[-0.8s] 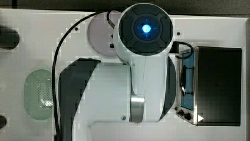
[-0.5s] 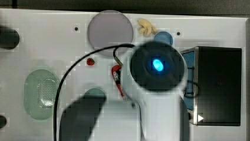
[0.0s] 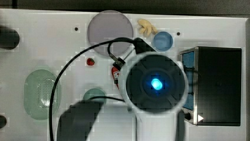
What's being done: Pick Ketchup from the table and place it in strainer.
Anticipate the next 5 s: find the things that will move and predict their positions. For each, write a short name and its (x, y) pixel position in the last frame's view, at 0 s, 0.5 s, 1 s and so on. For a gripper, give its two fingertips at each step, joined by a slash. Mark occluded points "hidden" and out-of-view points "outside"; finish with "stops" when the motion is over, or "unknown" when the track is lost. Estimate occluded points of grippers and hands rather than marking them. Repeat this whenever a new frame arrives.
red ketchup bottle: (120, 81) (120, 81) hidden hidden (121, 81) (121, 80) (121, 78) (106, 78) (76, 82) (54, 90) (42, 93)
gripper: (145, 87)/(124, 69) (136, 83)/(116, 79) (133, 81)/(115, 83) (131, 75)/(114, 79) (130, 85)/(114, 88) (127, 82)/(116, 84) (131, 82)/(119, 85) (122, 79)/(107, 82) (82, 87)/(67, 90) (54, 98)/(40, 99) (46, 99)/(32, 99)

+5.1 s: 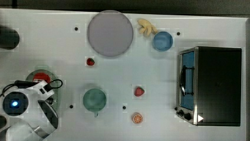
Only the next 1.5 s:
gripper: (47, 99)/(32, 98) (55, 100)/(36, 99) (53, 91)/(32, 87) (71, 85)/(48, 74)

